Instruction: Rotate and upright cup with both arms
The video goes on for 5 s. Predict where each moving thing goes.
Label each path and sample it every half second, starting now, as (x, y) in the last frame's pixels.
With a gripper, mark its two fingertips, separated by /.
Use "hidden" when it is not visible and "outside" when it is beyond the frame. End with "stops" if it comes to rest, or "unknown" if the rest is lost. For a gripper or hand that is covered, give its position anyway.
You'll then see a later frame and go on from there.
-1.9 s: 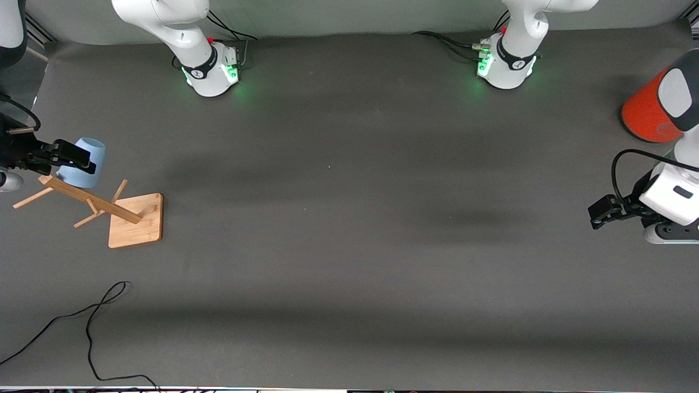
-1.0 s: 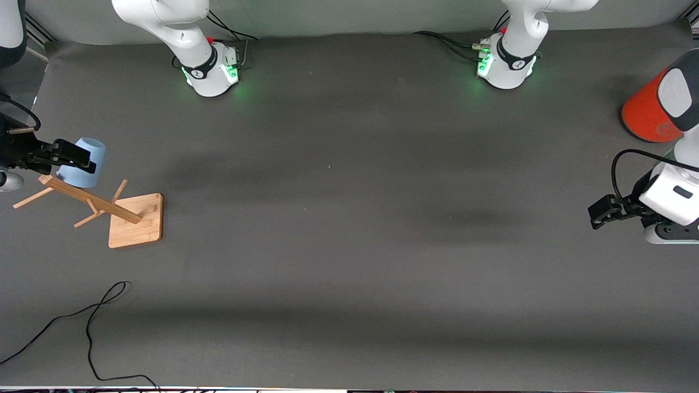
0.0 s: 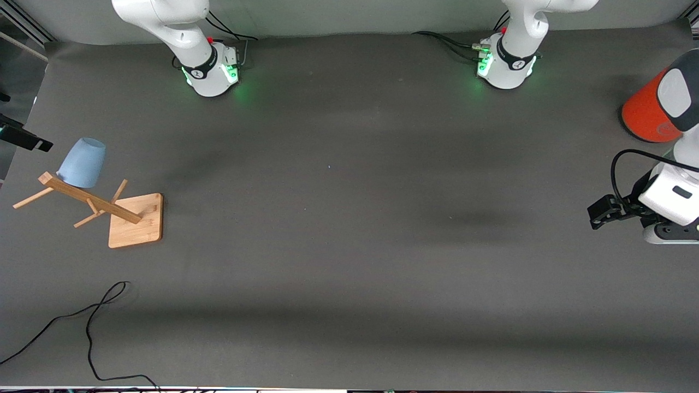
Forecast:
light blue cup: (83, 163) (83, 163) (83, 163) (84, 161) (92, 143) (99, 125) (172, 110) (289, 128) (365, 160) (394, 175) (398, 179)
robot's right gripper: (21, 129)/(49, 147) (47, 148)/(71, 166) (71, 155)/(93, 173) (76, 157)/(95, 172) (76, 156)/(94, 171) (84, 124)/(101, 141) (164, 96)/(179, 119) (290, 112)/(300, 138) (372, 151)/(374, 176) (393, 167)/(393, 189) (394, 168)/(394, 189)

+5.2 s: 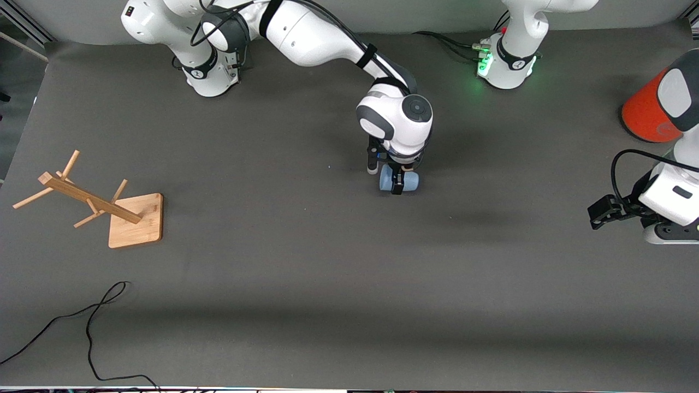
robot's left gripper: (594, 226)/(641, 225) (593, 226)/(640, 225) (592, 228)/(638, 227) (589, 228)/(636, 228) (582, 231)/(626, 231) (549, 231)/(593, 231) (467, 222)/(508, 213) (349, 175)/(382, 164) (354, 178)/(381, 174) (371, 186)/(393, 185) (384, 188)/(399, 189)
robot's right gripper: (394, 168)/(394, 191) (393, 169)/(393, 194) (397, 159)/(396, 185) (341, 137)/(349, 171) (199, 147)/(225, 178) (84, 169)/(118, 189) (41, 177)/(81, 181) stops

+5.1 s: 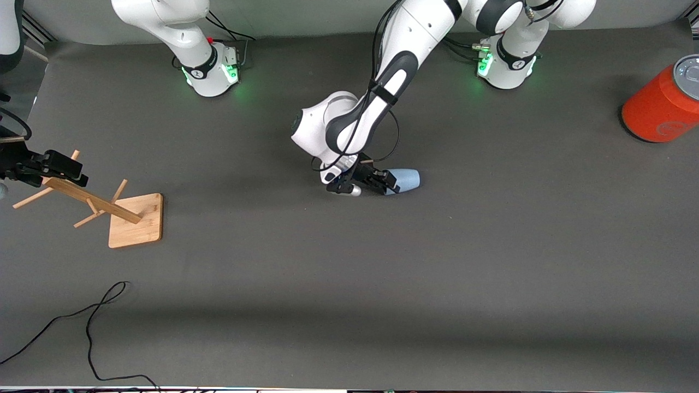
light blue cup: (402, 181) (399, 179) (402, 181) hidden (422, 209) (397, 223) (380, 235) (373, 236) (371, 233) stops
robot's left gripper: (386, 189)/(398, 190) (396, 189)/(398, 189) (402, 193)/(403, 193) (407, 206)/(410, 206) (448, 219)/(451, 219) (409, 232)/(412, 232) (392, 239)/(394, 239) (386, 239)/(388, 239) (381, 239)/(386, 238) (373, 243)/(403, 238) (406, 255)/(445, 250)

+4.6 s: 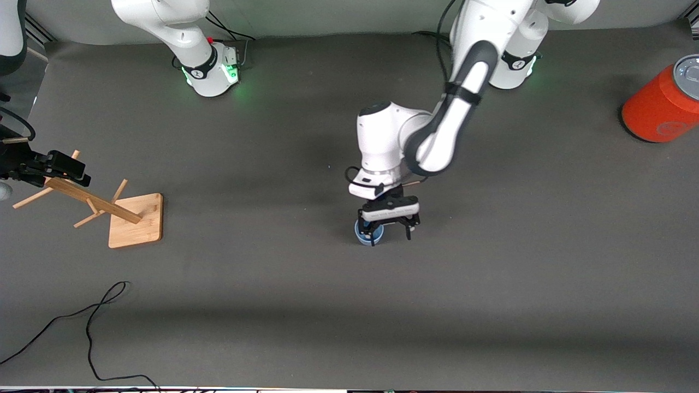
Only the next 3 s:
robot's left gripper: (374, 244)/(407, 239) (416, 256)/(456, 251) (498, 250)/(543, 250) (510, 219)/(555, 218) (552, 203)/(598, 202) (619, 175)/(666, 175) (616, 173)/(663, 173)

